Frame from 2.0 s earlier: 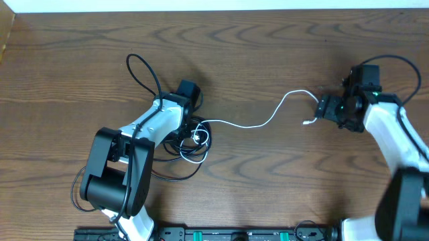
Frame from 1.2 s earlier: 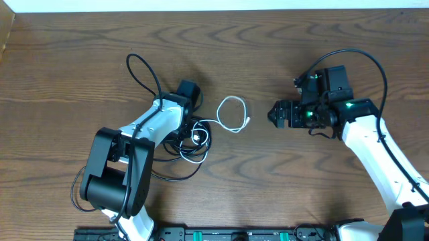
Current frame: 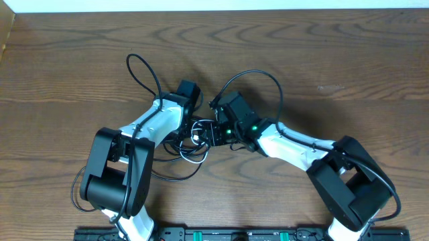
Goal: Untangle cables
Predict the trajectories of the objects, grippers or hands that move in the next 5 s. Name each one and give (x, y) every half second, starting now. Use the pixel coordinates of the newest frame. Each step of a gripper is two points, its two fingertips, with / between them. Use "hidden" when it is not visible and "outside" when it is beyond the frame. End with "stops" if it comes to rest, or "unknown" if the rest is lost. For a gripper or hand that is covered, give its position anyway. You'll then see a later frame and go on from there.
white cable: (212, 129) (211, 129) (210, 130) (209, 130) (209, 130) (209, 129) (207, 131) (200, 134) (193, 138) (193, 134) (193, 140)
robot's right gripper: (200, 135)/(208, 135) (200, 135)/(209, 134) (196, 135)/(204, 134) (197, 136)/(202, 135) (201, 135)/(201, 135) (204, 134)/(204, 134) (203, 139)/(203, 139) (187, 152)/(187, 152) (186, 145)/(186, 145) (196, 129)/(196, 129) (192, 134)/(191, 134)

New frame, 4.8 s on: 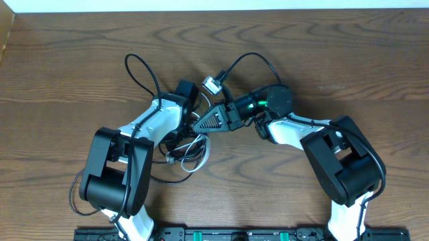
white cable: (194, 138) (192, 143) (192, 143) (193, 142) (193, 141) (193, 141) (192, 140) (193, 138) (194, 136) (198, 132) (215, 125)
robot's right gripper: (195, 129)/(195, 129) (195, 137)/(194, 137) (201, 144)/(200, 145) (209, 152)/(209, 152) (210, 151)/(213, 153) (205, 152)/(213, 154) (199, 156)/(203, 156) (194, 154)/(194, 154) (193, 155)/(193, 155) (205, 139)/(205, 139) (231, 116)/(231, 116)

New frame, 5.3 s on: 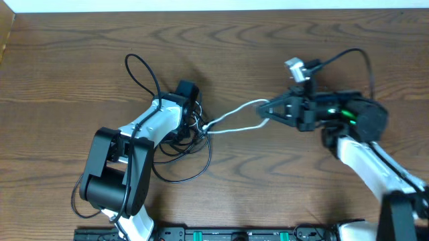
white cable: (225, 120) (266, 115) (296, 110) (309, 117) (303, 124) (292, 125) (281, 125) (270, 125) (258, 125) (251, 131) (244, 138)
robot's right gripper: (261, 111)/(261, 111) (319, 103)/(319, 103) (371, 90)/(371, 90) (409, 94)/(409, 94) (396, 110)/(396, 110) (378, 114)/(378, 114) (362, 116)/(361, 117) (363, 113)/(354, 127) (341, 109)/(339, 124) (335, 112)/(337, 131) (305, 107)/(322, 120)

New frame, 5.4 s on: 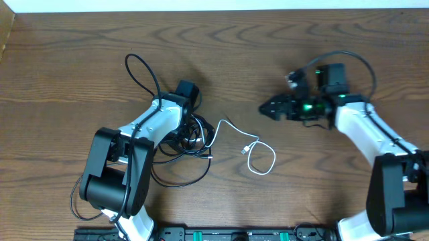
white cable: (238, 143) (238, 143) (238, 143) (237, 144) (232, 139) (223, 124) (275, 114) (328, 108) (349, 108) (370, 107) (380, 106)
robot's right gripper: (256, 108)/(276, 110) (214, 124)/(234, 125) (206, 130)/(224, 134) (202, 132)/(215, 137) (204, 136)/(204, 136) (217, 117)/(217, 117) (268, 110)/(268, 110) (314, 100)/(314, 100) (373, 54)/(373, 54) (403, 76)/(404, 76) (382, 77)/(399, 102)

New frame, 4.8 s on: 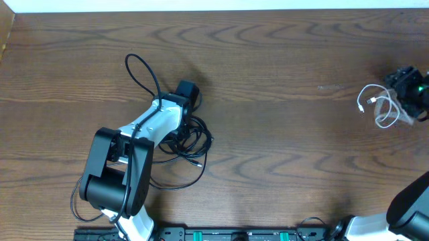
black cable bundle: (178, 149) (178, 149) (178, 149) (182, 148) (195, 145) (200, 138) stops
robot's left gripper: (164, 138)/(169, 137) (164, 138)/(169, 137) (164, 138)/(169, 137) (171, 137)/(172, 137) (211, 116)/(212, 116) (211, 115)/(227, 114) (190, 128)/(212, 125) (190, 145)/(220, 137) (188, 151)/(206, 141) (189, 158)/(203, 145) (197, 159)/(211, 147)
robot's right gripper: (386, 75)/(401, 98) (379, 79)/(397, 104) (366, 84)/(385, 108) (312, 100)/(335, 119) (281, 100)/(304, 110) (278, 103)/(299, 110) (277, 103)/(298, 109) (255, 110)/(272, 109) (231, 123)/(248, 115) (225, 129)/(237, 122) (229, 129)/(232, 127)

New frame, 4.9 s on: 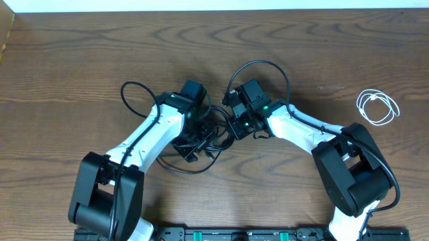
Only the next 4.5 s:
robot's left gripper: (197, 158)/(211, 145) (201, 157)/(212, 145) (204, 154)/(211, 146) (209, 154)/(217, 147) (208, 154)/(216, 146) (209, 151)/(212, 147) (213, 134)/(214, 134) (207, 153)/(219, 139) (209, 162)/(219, 147) (202, 152)/(208, 141)

